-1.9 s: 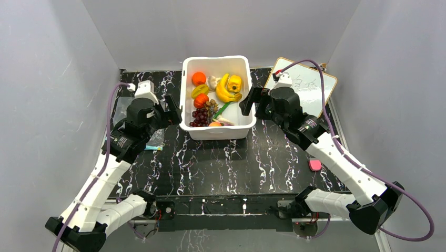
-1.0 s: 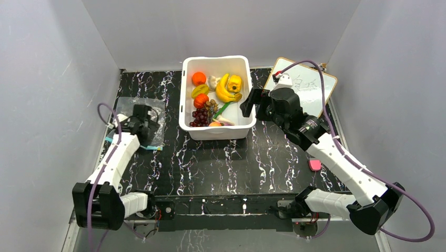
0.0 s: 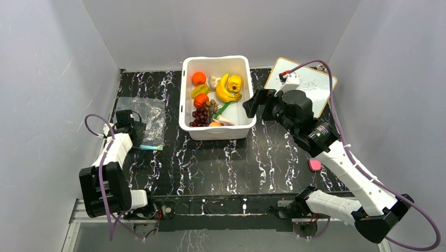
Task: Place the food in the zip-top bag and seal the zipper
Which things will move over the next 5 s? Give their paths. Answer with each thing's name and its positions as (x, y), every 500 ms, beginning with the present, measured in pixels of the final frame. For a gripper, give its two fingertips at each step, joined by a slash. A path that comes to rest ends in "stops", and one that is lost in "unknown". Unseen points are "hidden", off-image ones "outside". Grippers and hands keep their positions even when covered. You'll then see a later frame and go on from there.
clear zip-top bag with blue zipper: (139, 123) (139, 122) (139, 120) (139, 120) (139, 120) (139, 120) (140, 119) (141, 114) stops
robot's left gripper: (139, 147)/(143, 131) (143, 148)/(145, 138) (135, 135)/(135, 135) (133, 133)/(135, 129) (138, 131)/(146, 121) (131, 141)/(140, 128) (134, 144)/(142, 131) (137, 135)/(137, 135) (134, 132)/(135, 129) (132, 140)/(138, 127) (133, 132)/(135, 128)
robot's right gripper: (244, 103)/(264, 103) (245, 104)/(265, 103) (242, 106)/(260, 106) (223, 118)/(237, 118) (221, 118)/(234, 117) (220, 116)/(233, 114) (220, 115)/(234, 112) (221, 115)/(236, 112) (223, 116)/(237, 115) stops

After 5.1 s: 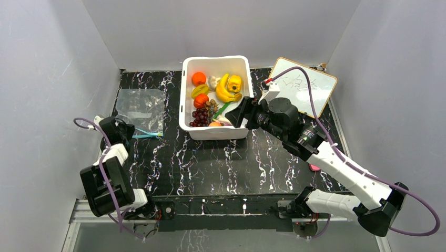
clear zip-top bag with blue zipper: (140, 113) (140, 116) (141, 121) (145, 125) (149, 128) (151, 129) (149, 130) (152, 134) (162, 136) (178, 130) (176, 129)
robot's left gripper: (132, 125)/(132, 125) (129, 126)/(129, 126) (132, 127)/(132, 127) (139, 121)/(139, 121) (145, 123)/(145, 123) (146, 123)/(146, 123) (146, 123)/(146, 123) (146, 123)/(148, 120) (140, 109)/(152, 99) (153, 98)/(165, 92) (162, 124)/(172, 115)
robot's right gripper: (226, 114)/(240, 113) (221, 116)/(234, 116) (196, 117)/(205, 116) (168, 125)/(175, 122) (150, 134)/(157, 130) (148, 134)/(157, 129) (148, 133)/(156, 129) (154, 132)/(154, 132) (163, 138)/(163, 138) (183, 132)/(183, 132) (183, 130)/(183, 130)

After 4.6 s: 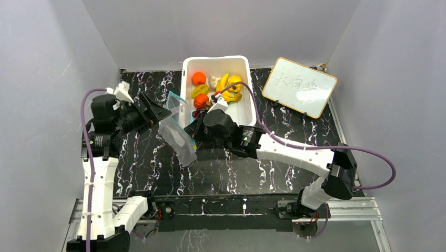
clear zip-top bag with blue zipper: (178, 129) (175, 129) (174, 128) (175, 125) (173, 124) (168, 125) (162, 126) (158, 127) (159, 131) (160, 134) (165, 132)
robot's left gripper: (159, 120)/(170, 112) (166, 126)/(174, 117) (167, 121)/(167, 121) (167, 120)/(167, 120) (162, 121)/(162, 121) (161, 124)/(161, 124) (149, 123)/(149, 123) (142, 115)/(142, 115) (157, 124)/(157, 124) (160, 124)/(160, 124) (164, 121)/(164, 121)
robot's right gripper: (184, 130)/(184, 130) (180, 132)/(180, 132) (179, 130)/(180, 130) (184, 119)/(189, 119) (189, 113)/(196, 113) (188, 92)/(202, 88) (203, 90)/(215, 87) (213, 87)/(225, 84) (214, 95)/(224, 91) (216, 95)/(222, 92) (215, 87)/(221, 84)

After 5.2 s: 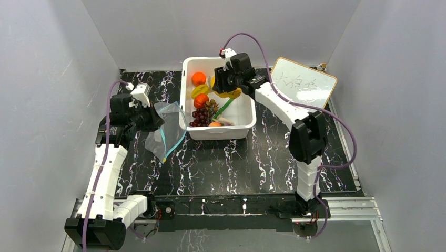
clear zip-top bag with blue zipper: (167, 131) (170, 130) (171, 129) (172, 130) (173, 130) (174, 131) (178, 131) (179, 133) (181, 134) (183, 135) (184, 136)
yellow banana bunch: (224, 88) (216, 99) (206, 109) (196, 118) (187, 126) (186, 124) (184, 125) (184, 131) (184, 137) (183, 143) (183, 149)
robot's left gripper: (164, 121)/(164, 121) (167, 120)/(167, 120) (169, 119)/(169, 119) (170, 119)/(170, 119) (174, 119)/(174, 119) (175, 119)/(175, 119) (176, 120)/(176, 120) (176, 121)/(176, 121) (176, 119)/(176, 119) stops
robot's right gripper: (214, 87)/(220, 85) (211, 99)/(215, 99) (202, 107)/(204, 110) (186, 119)/(188, 122) (184, 116)/(186, 122) (184, 112)/(186, 120) (182, 111)/(183, 119) (181, 114)/(186, 127) (184, 119)/(192, 126) (190, 120)/(202, 125) (200, 122)/(209, 121)

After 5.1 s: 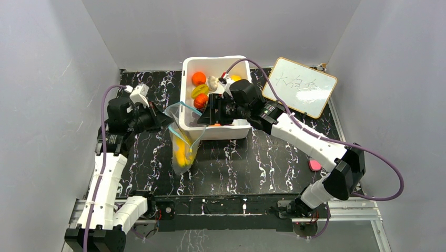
clear zip-top bag with blue zipper: (185, 136) (178, 139) (171, 141) (172, 139) (175, 135) stops
yellow banana bunch: (183, 150) (174, 145) (166, 141) (166, 141) (169, 143) stops
small red-orange pumpkin: (201, 101) (201, 101) (201, 101) (201, 101) (201, 101) (201, 100) (201, 100) (202, 98) (202, 99) (204, 95) (212, 91)
robot's left gripper: (173, 119)/(173, 119) (161, 116)/(161, 116) (166, 127)/(166, 127) (166, 126)/(166, 126) (163, 119)/(163, 119) (164, 120)/(164, 120) (164, 120)/(164, 120) (165, 121)/(165, 121) (165, 121)/(165, 121) (166, 120)/(166, 120) (168, 118)/(168, 118)
robot's right gripper: (199, 121)/(208, 121) (205, 89)/(217, 86) (201, 95)/(214, 91) (195, 101)/(208, 95) (198, 105)/(210, 98) (202, 104)/(208, 101) (198, 101)/(212, 94) (195, 95)/(210, 88) (198, 99)/(209, 93) (200, 95)/(213, 89) (203, 90)/(216, 86)

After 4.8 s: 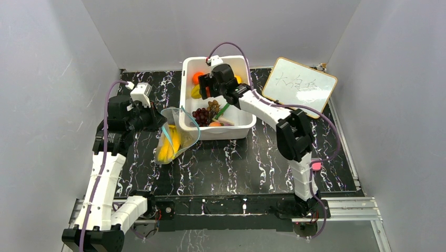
small red-orange pumpkin: (207, 90) (216, 91) (190, 109) (185, 124) (185, 137) (180, 144) (177, 146) stops
robot's right gripper: (201, 91)/(214, 86) (204, 95)/(217, 91) (184, 112)/(195, 106) (178, 127)/(191, 123) (174, 127)/(191, 122) (178, 120)/(194, 112) (197, 101)/(209, 95) (216, 96)/(224, 93) (222, 81)/(237, 79) (224, 79)/(240, 78) (224, 82)/(241, 82)

